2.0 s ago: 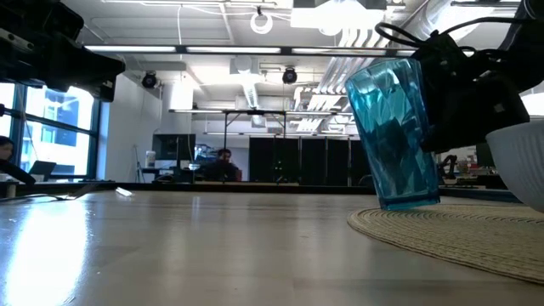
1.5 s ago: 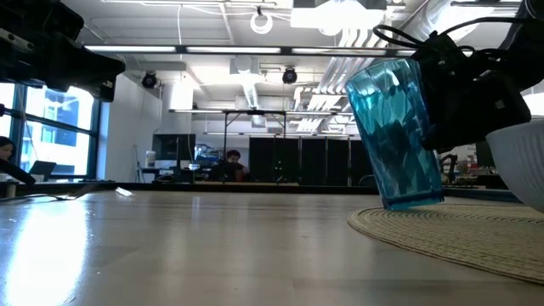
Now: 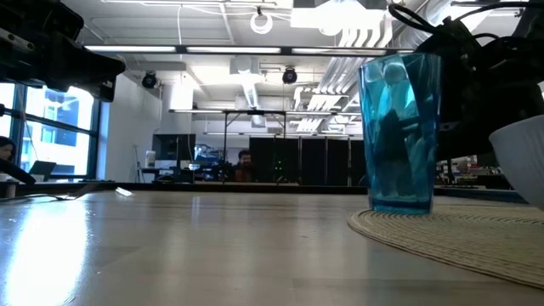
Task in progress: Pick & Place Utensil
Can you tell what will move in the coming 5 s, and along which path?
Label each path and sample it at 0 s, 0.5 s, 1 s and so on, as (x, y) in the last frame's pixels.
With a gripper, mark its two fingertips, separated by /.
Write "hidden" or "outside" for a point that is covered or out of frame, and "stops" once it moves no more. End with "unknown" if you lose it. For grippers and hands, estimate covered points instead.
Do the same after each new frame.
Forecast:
blue faceted cup: (400, 132) (409, 131) stops
robot's left gripper: (123, 68)/(123, 68) (123, 68)/(123, 68) (123, 68)/(123, 68) (123, 68)/(123, 68) (123, 68)/(123, 68) (123, 68)/(123, 68) (123, 68)/(123, 68) (125, 67)/(124, 67) (127, 9)/(127, 9) (140, 12)/(140, 12) (128, 74)/(127, 64)
robot's right gripper: (436, 158)/(374, 162) (448, 145)/(384, 155) (458, 131)/(397, 147) (461, 124)/(413, 152) (486, 147)/(464, 170) (424, 81)/(432, 86) (339, 4)/(354, 18) (288, 55)/(307, 60) (282, 22)/(294, 49) outside/(285, 22) outside/(287, 25)

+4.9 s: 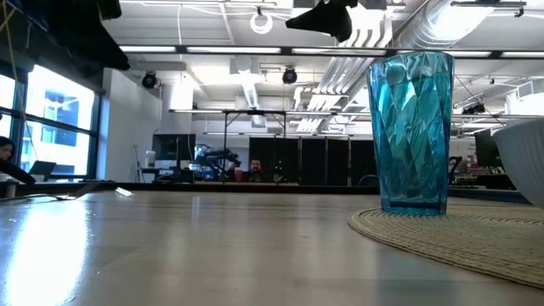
metal spoon: (65, 196) (65, 196) (65, 196) (65, 196) (65, 196) (66, 196) (68, 196) (99, 153) (168, 68) (194, 27) (194, 19)
robot's left gripper: (129, 67)/(128, 61) (128, 90)/(132, 78) (72, 136)/(86, 133) (57, 159)/(75, 164) (40, 188)/(57, 193) (57, 192)/(65, 193) (70, 191)/(71, 191) (118, 144)/(118, 144) (190, 40)/(190, 40) outside (211, 25)/(211, 25)
robot's right gripper: outside/(286, 24) outside/(287, 26) outside/(287, 25) outside/(286, 23) outside/(286, 23) outside/(286, 24) outside/(287, 24) outside/(284, 16) outside outside outside

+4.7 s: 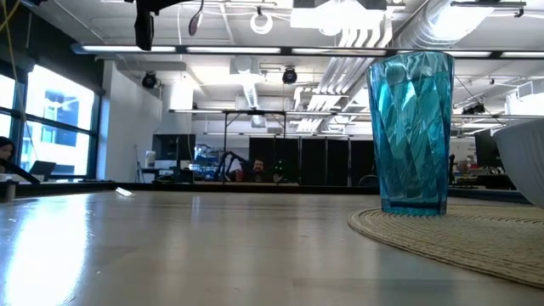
metal spoon: (197, 17) (192, 21) (190, 32) (197, 49) (209, 54) (219, 69) (253, 13) hidden hidden hidden hidden
robot's left gripper: outside (214, 26)/(214, 26) (216, 46)/(216, 46) (224, 64)/(224, 64) (230, 63)/(230, 63) (229, 60)/(232, 50) (216, 41)/(221, 6) (208, 59)/(216, 27) (204, 68)/(213, 39) (200, 76)/(211, 49) (196, 89)/(209, 63)
robot's right gripper: outside outside (176, 27)/outside (200, 68)/(185, 45) (198, 64)/(192, 55) (194, 57)/(194, 57) outside outside outside outside outside

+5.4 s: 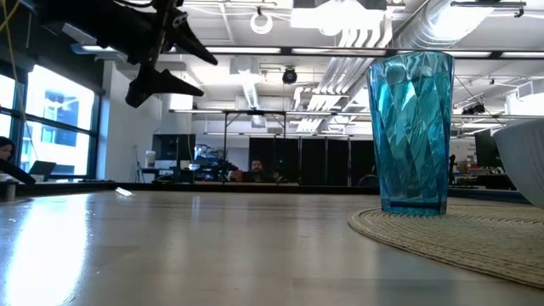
robot's left gripper: (201, 89)/(213, 62) (203, 85)/(215, 58) (203, 85)/(215, 58) (201, 61)/(207, 24) outside outside outside outside outside outside outside

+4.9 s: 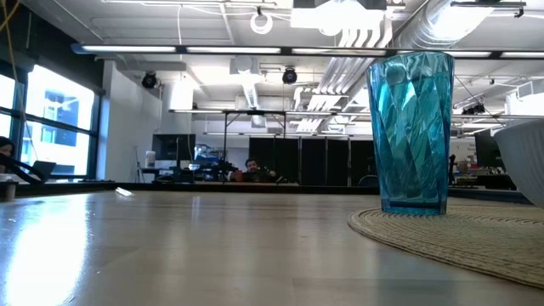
metal spoon: hidden (149, 19) (337, 19) (356, 34) (333, 36) (324, 36) hidden hidden hidden hidden hidden
robot's left gripper: outside outside outside outside (333, 4)/(338, 2) (321, 11)/(327, 9) (322, 3)/(330, 0) outside outside outside outside
robot's right gripper: outside outside outside outside outside outside outside outside outside outside outside/(541, 66)

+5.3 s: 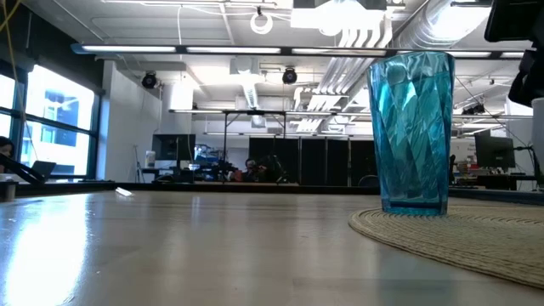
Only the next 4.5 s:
white ribbed bowl: (541, 140) (524, 160) stops
metal spoon: hidden (521, 108) (507, 132) stops
shiny table knife: (124, 192) (124, 192) (124, 192) (124, 192) (124, 192) (124, 192) (124, 192) (147, 184) (206, 125) hidden
robot's left gripper: outside outside outside (181, 32)/(194, 20) (117, 135)/(137, 146) (126, 175)/(148, 179) (115, 190)/(132, 190) (126, 190)/(128, 190) (178, 116)/(179, 116) outside
robot's right gripper: (532, 91)/(529, 97) (501, 89)/(498, 98) (491, 99)/(489, 107) (469, 20)/(467, 26) outside outside outside outside outside outside

